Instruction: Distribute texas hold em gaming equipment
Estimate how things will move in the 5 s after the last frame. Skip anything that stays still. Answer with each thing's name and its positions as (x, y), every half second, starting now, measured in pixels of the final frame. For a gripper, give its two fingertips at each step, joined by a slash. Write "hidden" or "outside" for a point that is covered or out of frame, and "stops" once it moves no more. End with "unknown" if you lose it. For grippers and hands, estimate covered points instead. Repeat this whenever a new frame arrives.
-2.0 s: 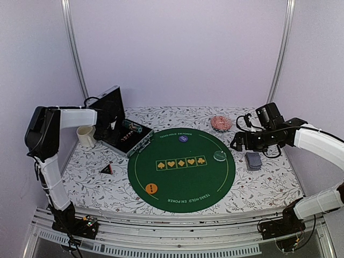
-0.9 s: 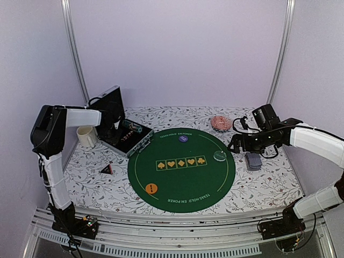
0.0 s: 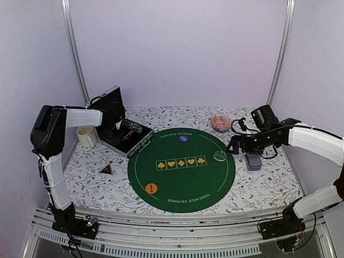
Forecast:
red and black chip stack: hidden hidden hidden hidden hidden hidden hidden (105, 132) (120, 132) hidden hidden
red and black chip stack: hidden hidden hidden hidden hidden hidden hidden (108, 133) (122, 132) hidden hidden
left gripper: (112, 144)/(118, 140) (112, 144)/(118, 140) (112, 144)/(118, 140) (112, 144)/(117, 141) (111, 143)/(116, 141) (110, 143)/(116, 141) (109, 142)/(114, 140) (103, 132)/(109, 133) (122, 136)/(124, 131) (144, 155)/(146, 149) (164, 172)/(166, 166)
right gripper: (226, 150)/(233, 154) (226, 150)/(233, 154) (226, 151)/(233, 155) (226, 151)/(233, 155) (226, 151)/(233, 155) (226, 151)/(233, 155) (226, 151)/(233, 155) (226, 151)/(233, 155) (218, 152)/(226, 157) (189, 166)/(198, 172) (164, 178)/(174, 185)

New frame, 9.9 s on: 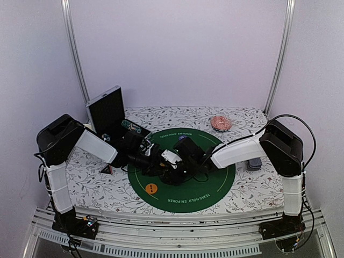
left gripper: (165, 174)/(167, 168) (164, 173)/(167, 167) (164, 173)/(167, 167) (164, 173)/(167, 167) (164, 173)/(167, 167) (164, 173)/(167, 167) (164, 173)/(167, 167) (164, 173)/(166, 167) (163, 173)/(166, 165) (160, 172)/(164, 163) (157, 170)/(162, 163)

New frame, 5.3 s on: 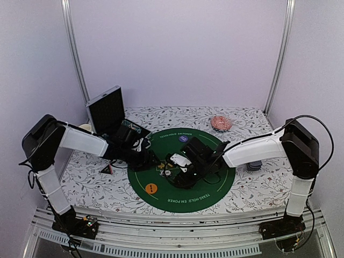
left gripper: (155, 168)/(161, 162) (161, 172)/(168, 169) (164, 176)/(170, 174) (164, 176)/(170, 174) (163, 177)/(170, 175) (162, 180)/(169, 178) (160, 193)/(167, 190) (160, 187)/(168, 184) (162, 179)/(170, 175) (162, 180)/(170, 177) (164, 182)/(171, 179)
right gripper: (173, 183)/(178, 187) (193, 191)/(198, 195) (196, 193)/(201, 197) stops

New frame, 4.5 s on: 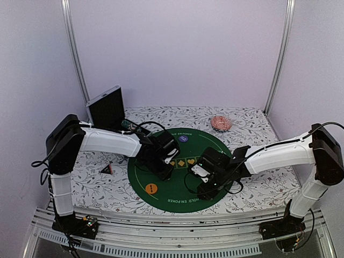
left gripper: (162, 180)/(170, 177) (164, 182)/(171, 179) (163, 182)/(170, 180) (159, 190)/(167, 187) (159, 198)/(167, 195) (158, 202)/(169, 199) (159, 186)/(169, 183) (163, 185)/(171, 181) (163, 183)/(170, 181) (163, 182)/(170, 180) (161, 181)/(168, 178)

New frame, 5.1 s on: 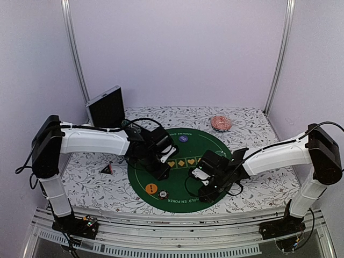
left gripper: (160, 180)/(167, 178) (158, 197)/(166, 195) (158, 198)/(166, 195) (137, 179)/(145, 176) (130, 172)/(137, 169) (128, 171)/(136, 168) (128, 170)/(135, 167) (128, 171)/(135, 168) (133, 178)/(140, 174) (148, 195)/(155, 189) (166, 215)/(170, 208)
right gripper: (199, 197)/(204, 202) (199, 197)/(204, 202) (199, 197)/(204, 202) (179, 200)/(186, 204) (172, 202)/(179, 206) (170, 202)/(178, 206) (168, 202)/(178, 207) (165, 200)/(177, 206) (168, 204)/(179, 208) (177, 214)/(185, 216) (176, 214)/(185, 216)

